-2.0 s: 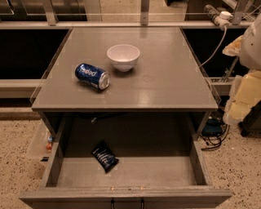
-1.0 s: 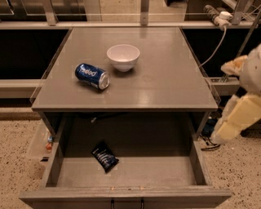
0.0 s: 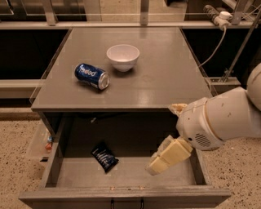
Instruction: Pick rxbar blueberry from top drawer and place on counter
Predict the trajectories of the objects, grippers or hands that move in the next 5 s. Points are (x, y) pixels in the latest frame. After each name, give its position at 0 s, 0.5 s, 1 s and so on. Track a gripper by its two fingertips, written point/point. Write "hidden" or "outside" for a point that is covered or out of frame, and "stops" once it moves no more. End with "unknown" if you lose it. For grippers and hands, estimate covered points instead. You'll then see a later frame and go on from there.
robot gripper with yellow fingers: (149, 171)/(170, 107) (144, 174)/(162, 112) (133, 171)/(148, 116) (124, 169)/(139, 119) (117, 171)/(134, 122) (107, 174)/(127, 126) (97, 176)/(118, 128) (91, 172)/(113, 129) (87, 174)/(110, 132) (84, 179)/(108, 136) (81, 185)/(106, 140)

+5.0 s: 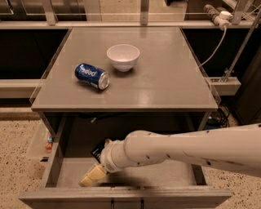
dark blue rxbar snack bar: (105, 157) (105, 157) (104, 157) (103, 158) (102, 159) (101, 160) (101, 161) (104, 156) (116, 140) (132, 121) (141, 113)
robot gripper with yellow fingers: (81, 185)/(106, 140) (81, 186)/(106, 143) (81, 184)/(104, 145) (83, 179)/(102, 146) (84, 173)/(99, 147) (86, 167)/(97, 149) (88, 166)/(97, 151) (91, 160)/(101, 146) (102, 145)/(112, 129) (116, 126)/(126, 109) (125, 117)/(134, 100)

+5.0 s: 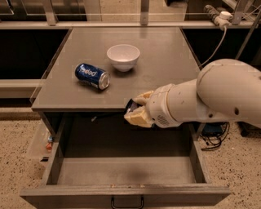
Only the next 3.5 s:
dark blue rxbar snack bar: (141, 113) (140, 99) (139, 84) (137, 80) (137, 81) (137, 81) (136, 82) (133, 89)
robot gripper with yellow fingers: (125, 117)/(134, 100) (124, 101)/(132, 86) (124, 86)/(130, 71) (122, 82)/(128, 68) (122, 82)/(128, 69) (122, 83)/(127, 70) (122, 84)/(127, 71) (123, 95)/(135, 60)

